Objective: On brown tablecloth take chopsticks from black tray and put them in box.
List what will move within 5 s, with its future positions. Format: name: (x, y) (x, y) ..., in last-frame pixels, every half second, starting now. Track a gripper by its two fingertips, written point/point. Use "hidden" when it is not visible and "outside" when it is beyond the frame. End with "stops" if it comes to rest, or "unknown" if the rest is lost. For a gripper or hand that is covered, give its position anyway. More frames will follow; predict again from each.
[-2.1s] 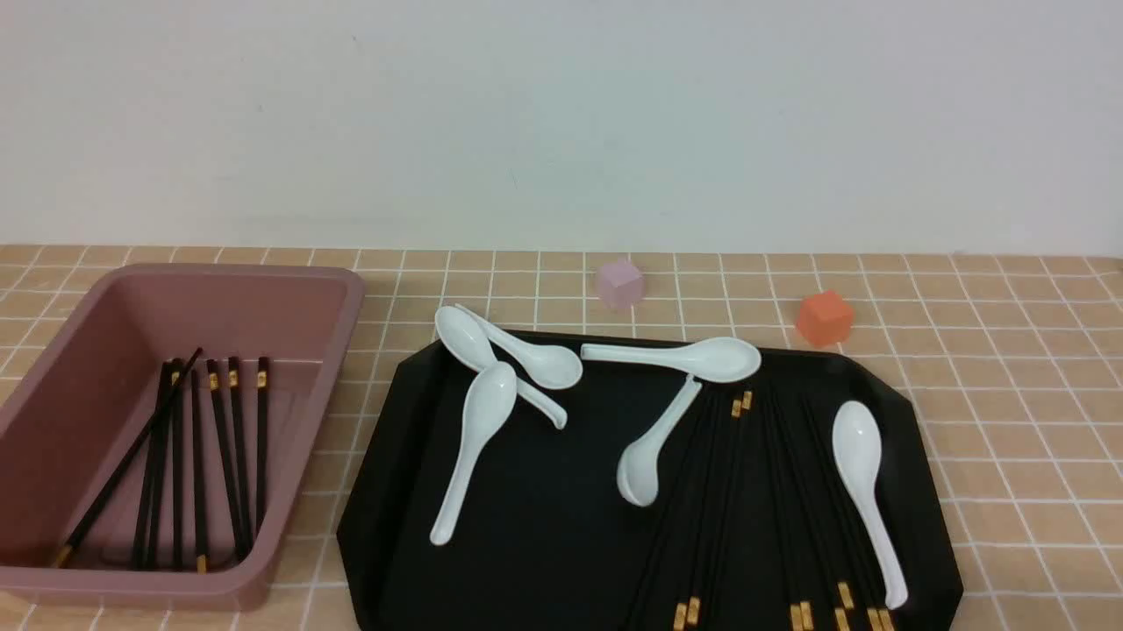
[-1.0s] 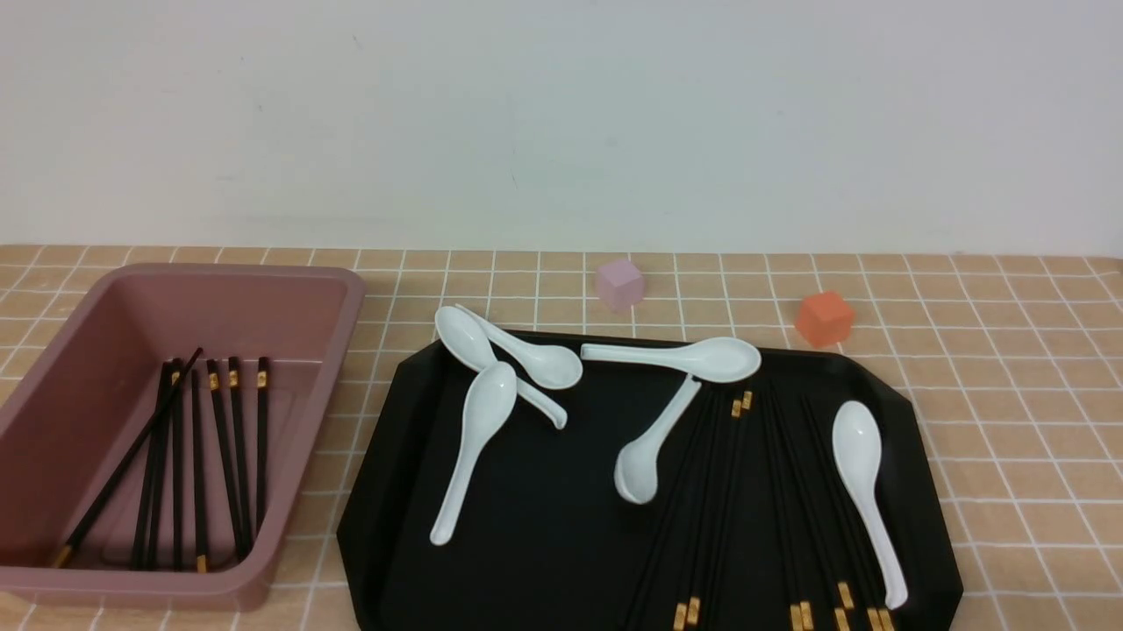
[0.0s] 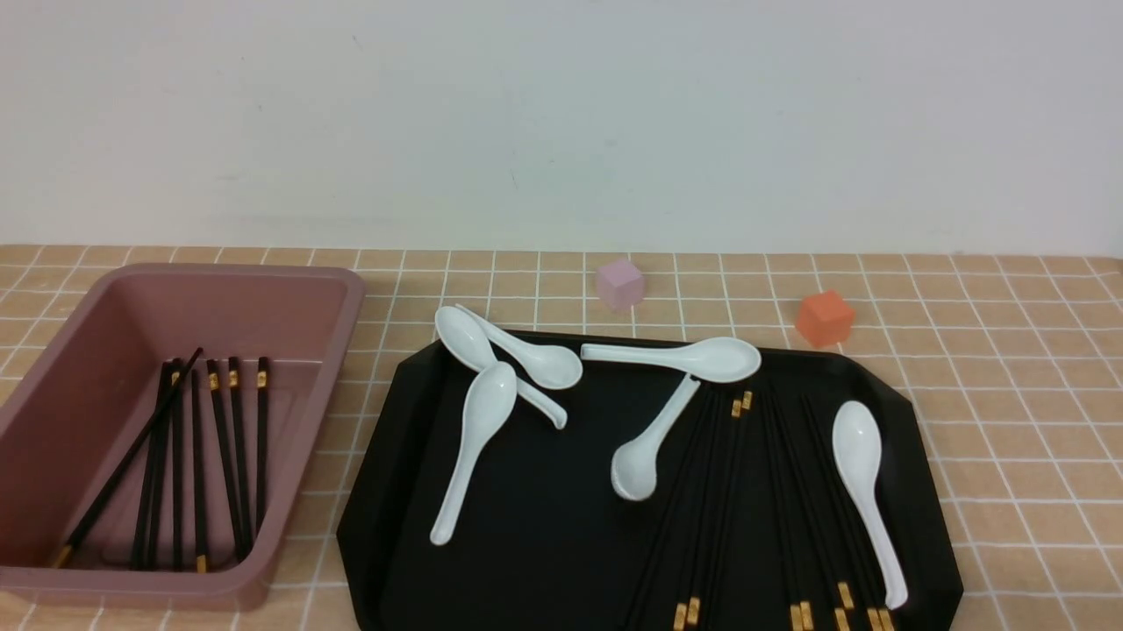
black chopstick with gold band: (667, 517) (667, 517) (667, 517) (667, 517) (667, 517) (667, 517) (667, 517) (667, 517) (669, 514) (554, 407) (215, 380)
robot's left gripper: outside outside (258, 497)/(258, 497) (607, 626)/(607, 626) (604, 551)/(643, 562) (604, 573)/(656, 591) (617, 581)/(669, 597) (621, 593)/(653, 604) (636, 607)/(651, 611) (609, 417)/(626, 417) (131, 440)/(151, 436)

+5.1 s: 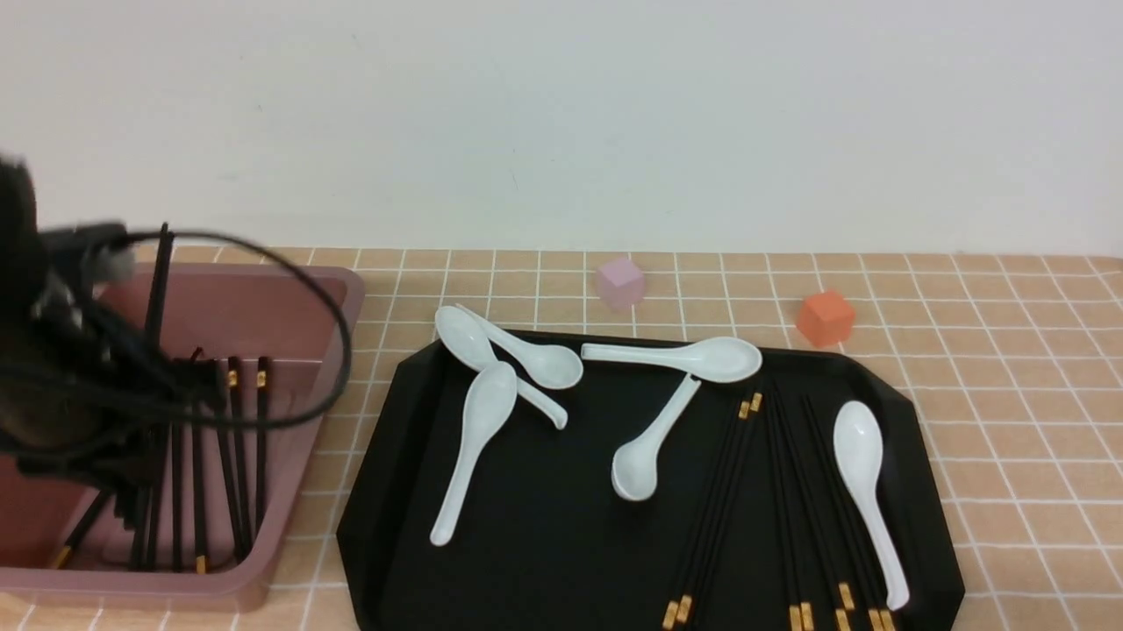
black chopstick with gold band: (147, 375) (181, 417) (198, 449) (205, 466) stops
robot's left gripper: (127, 473)/(147, 470) (165, 505)/(184, 501) (124, 535)/(184, 523) (24, 507)/(24, 507) (3, 562)/(3, 562) outside outside outside stops

